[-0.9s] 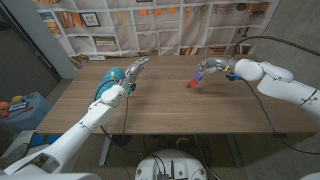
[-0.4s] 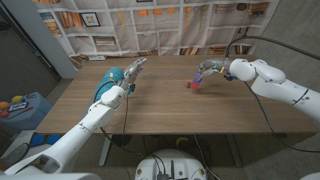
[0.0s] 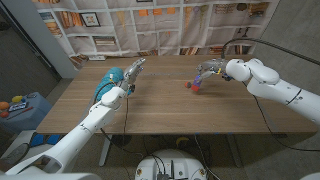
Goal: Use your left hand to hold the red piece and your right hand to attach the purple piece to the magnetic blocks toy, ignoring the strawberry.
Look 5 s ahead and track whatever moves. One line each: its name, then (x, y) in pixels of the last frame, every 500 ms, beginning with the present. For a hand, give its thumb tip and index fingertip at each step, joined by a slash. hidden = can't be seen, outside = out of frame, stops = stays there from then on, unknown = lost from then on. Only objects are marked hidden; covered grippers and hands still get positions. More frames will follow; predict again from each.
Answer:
purple magnetic block: (198, 81) (198, 84) (198, 85) (197, 86) stops
left robot hand: (142, 58)/(145, 60) (142, 60)/(145, 60) (142, 60)/(143, 61) (141, 60)/(143, 61) (140, 60)/(143, 61) (139, 61)/(142, 62) (138, 62)/(140, 63) (137, 62)/(139, 63) (136, 61)/(139, 62) (136, 60)/(138, 61) (134, 59)/(136, 61)
right robot hand: (197, 82)/(198, 75) (197, 84)/(198, 76) (197, 85)/(198, 78) (197, 86)/(197, 79) (197, 87)/(196, 80) (196, 89)/(195, 81) (195, 90)/(194, 82) (193, 89)/(192, 80) (190, 85)/(191, 76) (188, 81)/(191, 72) (190, 72)/(193, 66)

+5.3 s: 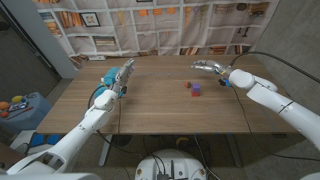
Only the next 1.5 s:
right robot hand: (191, 67)/(194, 63) (194, 62)/(196, 61) (199, 60)/(200, 58) (202, 57)/(202, 55)

